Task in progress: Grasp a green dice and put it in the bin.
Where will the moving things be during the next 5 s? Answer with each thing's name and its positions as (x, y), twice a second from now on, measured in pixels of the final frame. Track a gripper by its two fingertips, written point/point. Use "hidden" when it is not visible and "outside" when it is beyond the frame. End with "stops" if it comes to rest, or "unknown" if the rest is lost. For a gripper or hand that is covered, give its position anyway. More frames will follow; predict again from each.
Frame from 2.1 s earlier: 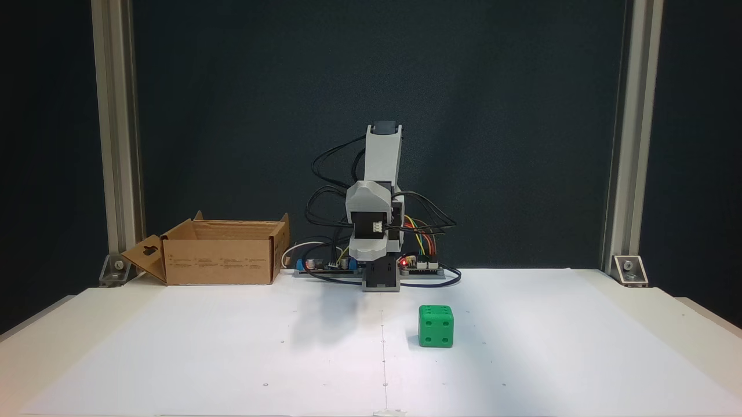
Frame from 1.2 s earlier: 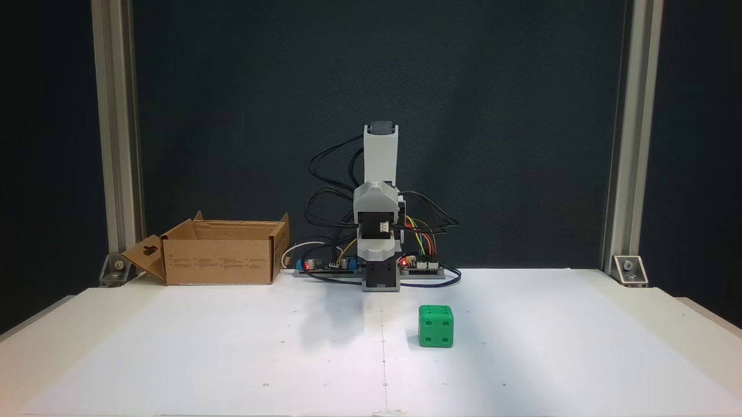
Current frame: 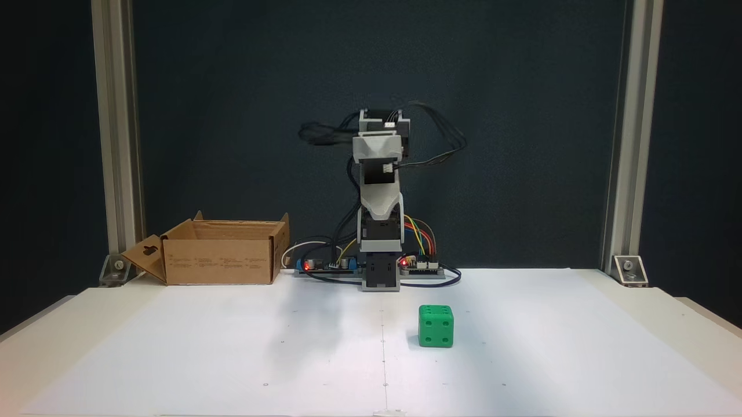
robot gripper: (376, 151)/(380, 217) (392, 202)/(399, 228) (402, 216)/(408, 228) (422, 241)/(423, 241) (443, 253)/(440, 250) (443, 266)/(441, 261) (439, 280)/(437, 274) (433, 294)/(432, 287) (427, 302)/(428, 295) (428, 317)/(428, 307) (430, 333)/(431, 319)

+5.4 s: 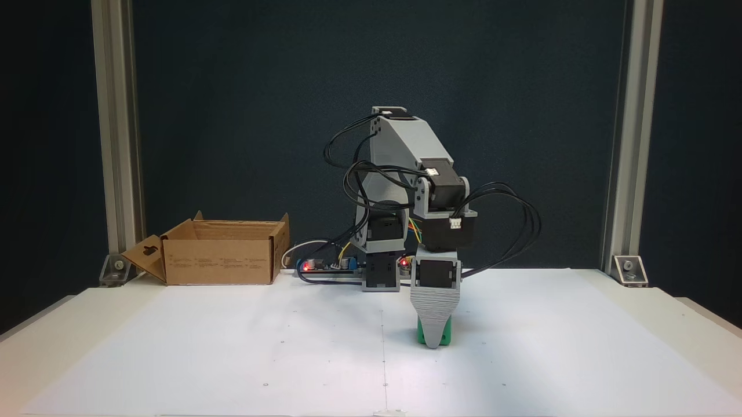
green dice: (435, 324) (426, 278) (402, 206) (332, 195) (209, 180) (219, 190) (212, 253) hidden hidden hidden hidden
robot gripper: (432, 346)/(432, 329) (424, 299)/(425, 288) (396, 224)/(403, 223) (319, 208)/(338, 212) (184, 183)/(223, 196) (199, 177)/(234, 190) (190, 179)/(234, 197) (184, 175)/(232, 198) (243, 155)/(277, 192) (371, 162)/(371, 204) (379, 207)/(375, 242)

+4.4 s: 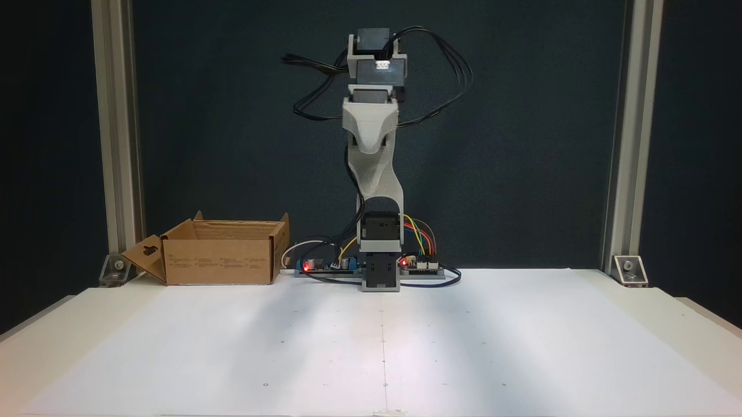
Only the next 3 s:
robot gripper: (370, 149)/(370, 195) (378, 211)/(374, 241) (381, 193)/(377, 247) (383, 193)/(379, 259) (380, 167)/(376, 237) (379, 146)/(374, 215) (381, 144)/(374, 210)

